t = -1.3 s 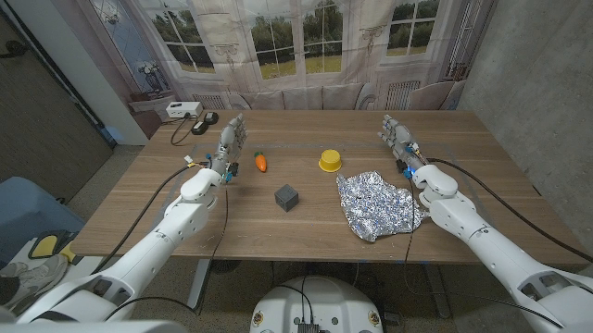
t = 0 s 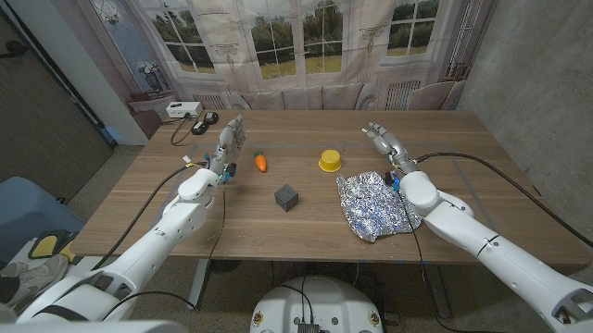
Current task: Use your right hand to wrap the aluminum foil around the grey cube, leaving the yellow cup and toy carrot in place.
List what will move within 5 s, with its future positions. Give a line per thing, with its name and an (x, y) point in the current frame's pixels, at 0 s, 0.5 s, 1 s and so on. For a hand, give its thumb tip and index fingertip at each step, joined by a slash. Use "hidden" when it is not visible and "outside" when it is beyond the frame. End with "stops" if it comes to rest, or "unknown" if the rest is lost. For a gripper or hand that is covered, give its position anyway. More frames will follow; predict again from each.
right robot hand: (362, 130)/(370, 124) (354, 138)/(363, 129) (346, 146)/(356, 134) (337, 154)/(349, 139) (332, 161)/(343, 145) (329, 166)/(341, 151) (329, 170)/(335, 151) (329, 175)/(334, 154) (329, 179)/(332, 158) (330, 180)/(331, 160) (333, 179)/(333, 163)

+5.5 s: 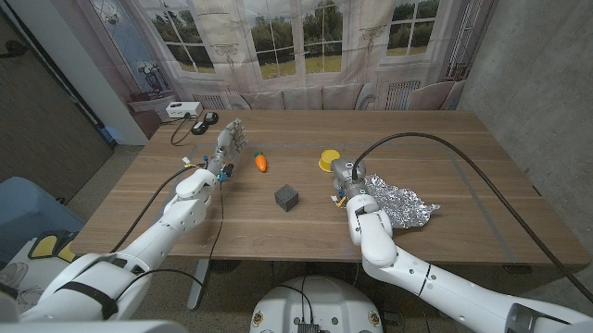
aluminum foil sheet: (382, 202) (377, 199) (370, 196) (359, 191) (344, 187) (328, 185) (317, 183) (306, 183) (294, 185) (288, 187) (288, 189)
right robot hand: (334, 179)/(333, 165) (334, 174)/(330, 159) (333, 169)/(327, 153) (327, 161)/(319, 145) (316, 153)/(307, 140) (304, 148)/(294, 136) (293, 143)/(283, 131) (280, 143)/(269, 131) (262, 151)/(251, 140) (249, 155)/(238, 147) (244, 161)/(233, 153)

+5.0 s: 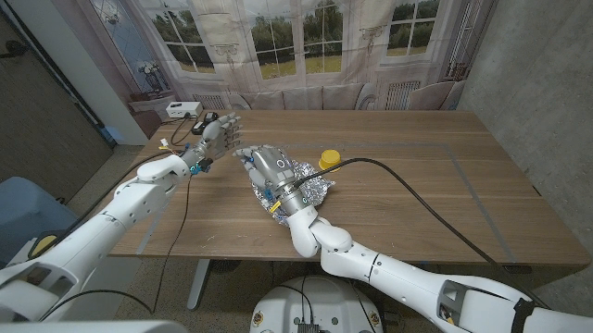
aluminum foil sheet: (288, 189) (289, 190) (286, 191) (285, 191) (284, 191) (284, 191) (285, 193) (287, 197) (288, 200) (292, 200) (297, 198)
left robot hand: (221, 117)/(234, 115) (218, 117)/(232, 114) (218, 116)/(231, 112) (220, 113)/(233, 110) (223, 111)/(236, 107) (226, 110)/(239, 106) (228, 110)/(242, 106) (229, 110)/(244, 106) (231, 109)/(246, 106) stops
right robot hand: (244, 161)/(233, 153) (239, 168)/(232, 158) (231, 177)/(233, 160) (245, 167)/(246, 155) (258, 177)/(255, 156) (268, 188)/(273, 167) (273, 194)/(277, 173) (277, 198)/(277, 177) (281, 203)/(277, 181) (284, 201)/(278, 183) (290, 197)/(283, 180)

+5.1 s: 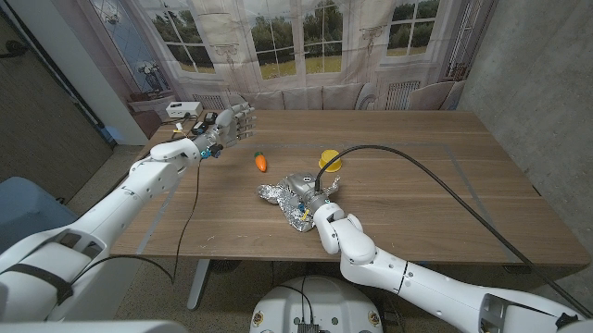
right robot hand: (291, 196)/(284, 179) (296, 194)/(289, 174) (295, 187)/(286, 167) (294, 180)/(284, 160) (298, 179)/(279, 160) (298, 185)/(283, 169) (299, 189)/(284, 176) (299, 189)/(285, 178) stops

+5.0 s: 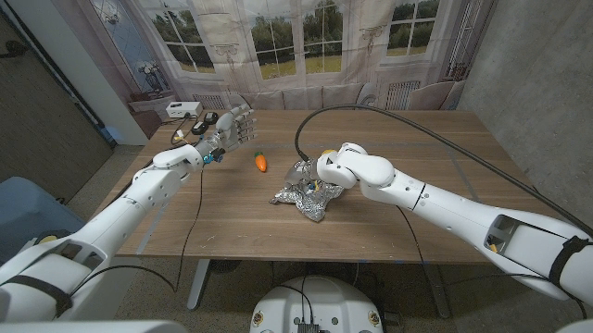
right robot hand: (301, 190)/(286, 180) (301, 189)/(286, 179) (302, 187)/(288, 179) (303, 186)/(290, 178) (303, 186)/(290, 178) (302, 179)/(289, 170) (306, 168)/(290, 158) (304, 159)/(292, 145) (304, 146)/(296, 132) (310, 133)/(306, 116) (318, 126)/(318, 108)

